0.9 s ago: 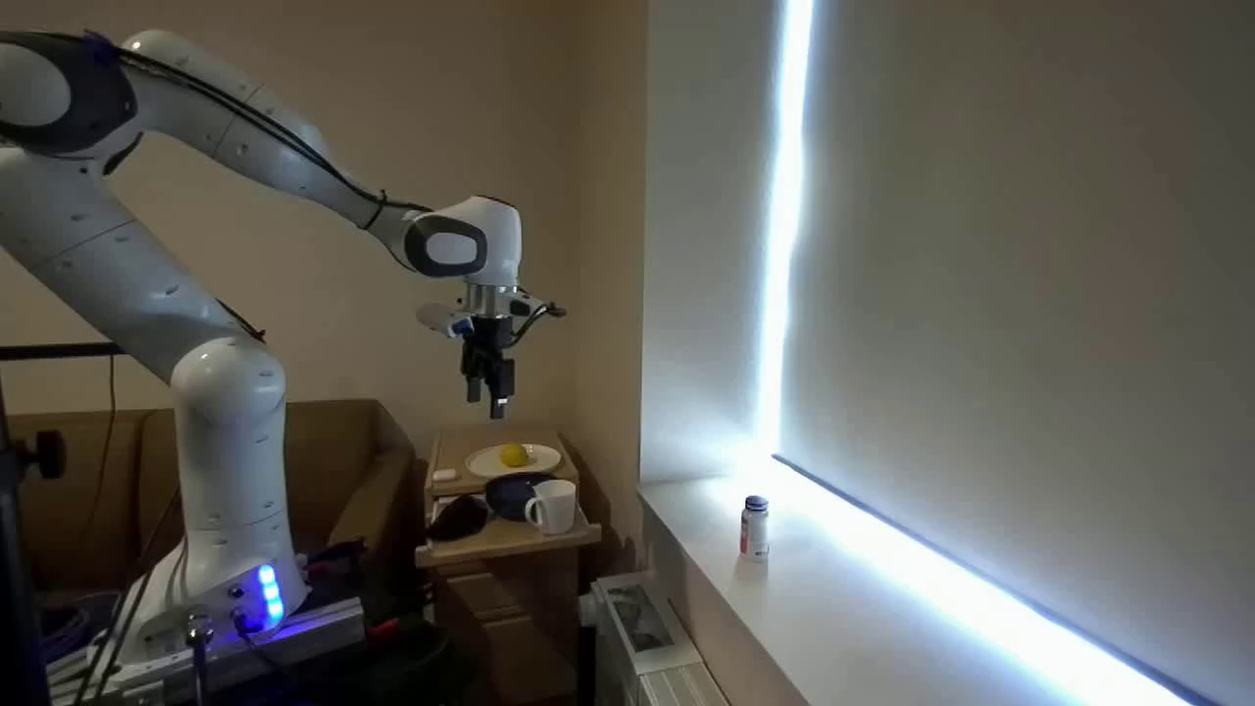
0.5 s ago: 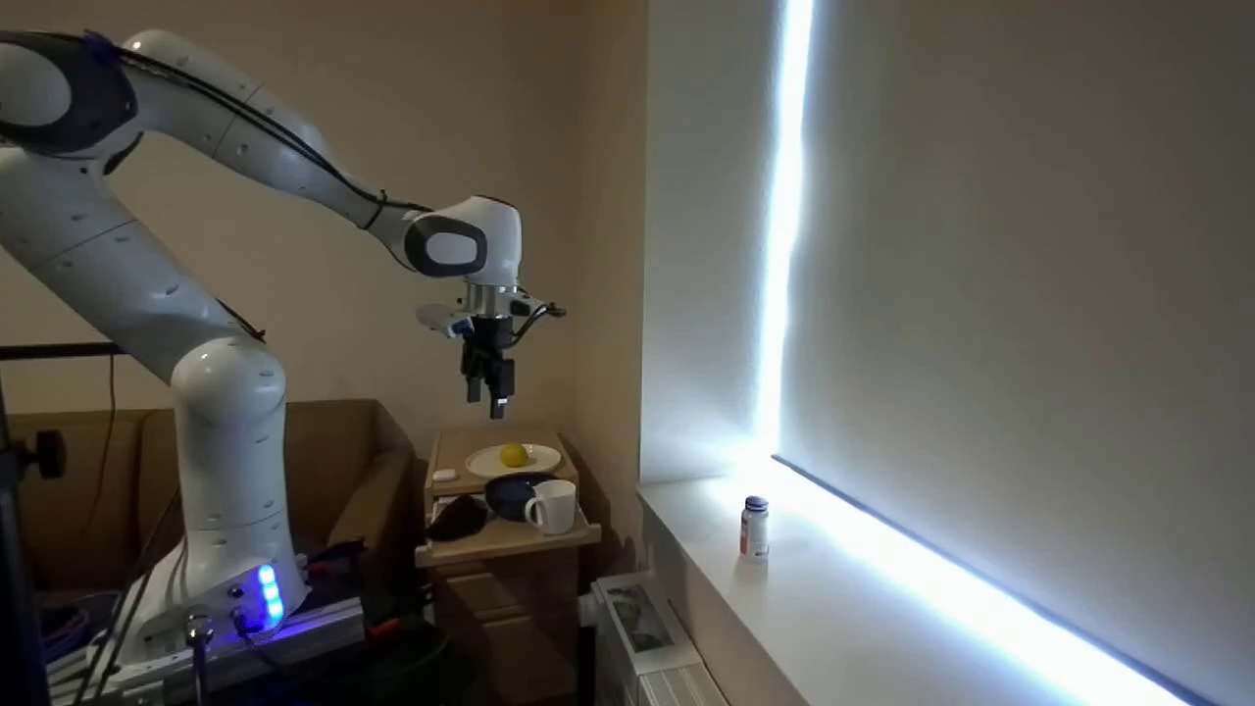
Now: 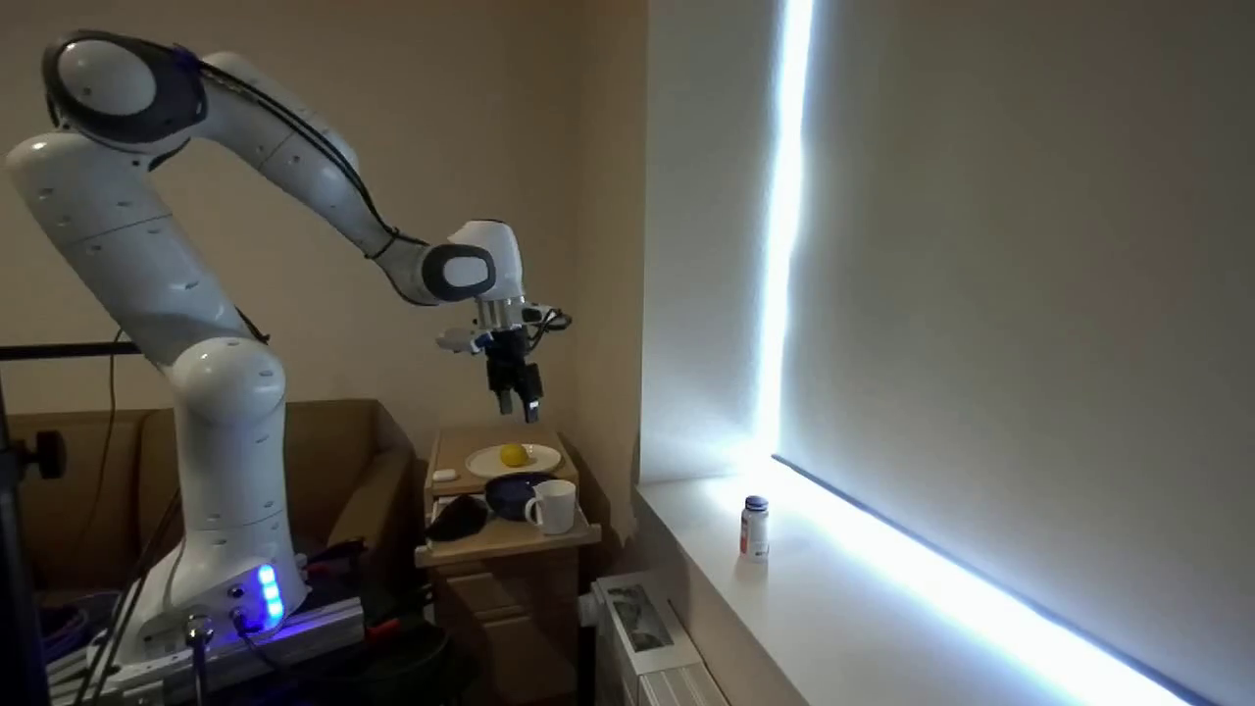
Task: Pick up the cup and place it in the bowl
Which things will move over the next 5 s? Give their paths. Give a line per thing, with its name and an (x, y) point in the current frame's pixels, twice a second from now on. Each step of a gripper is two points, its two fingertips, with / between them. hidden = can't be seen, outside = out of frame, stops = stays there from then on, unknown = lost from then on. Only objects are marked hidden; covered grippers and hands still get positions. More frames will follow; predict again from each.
white mug: (553, 506) (553, 506) (553, 506) (553, 506) (553, 506) (553, 506) (553, 507) (553, 509) (553, 506) (552, 477) (513, 453)
gripper: (533, 420)/(509, 413) (559, 452)/(536, 439) (568, 456)/(547, 443) (569, 479)/(553, 464) (574, 489)/(560, 475) (567, 503)/(553, 489) (568, 516)/(557, 505) (562, 513)/(558, 509) (561, 506)/(560, 505) (560, 469)/(559, 468) (520, 427)/(519, 426)

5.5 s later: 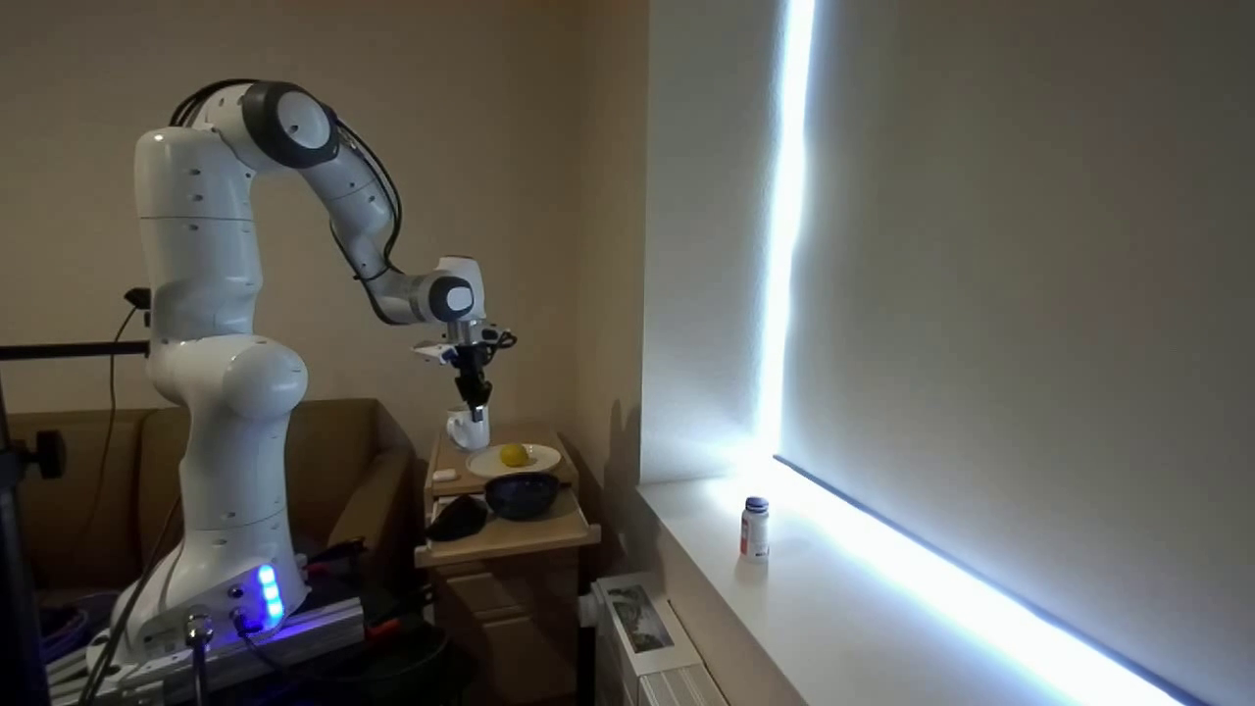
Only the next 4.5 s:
white mug: (471, 428) (476, 434) (500, 447) (506, 456) (522, 468) (523, 473) (522, 480) stops
gripper: (479, 420)/(478, 419) (484, 428)/(483, 428) (504, 441)/(504, 440) (508, 450)/(508, 449) (524, 466)/(524, 465) (522, 470)/(522, 469) (520, 481)/(521, 480) (523, 481)/(524, 480) (521, 479)/(524, 470) (515, 446)/(514, 430)

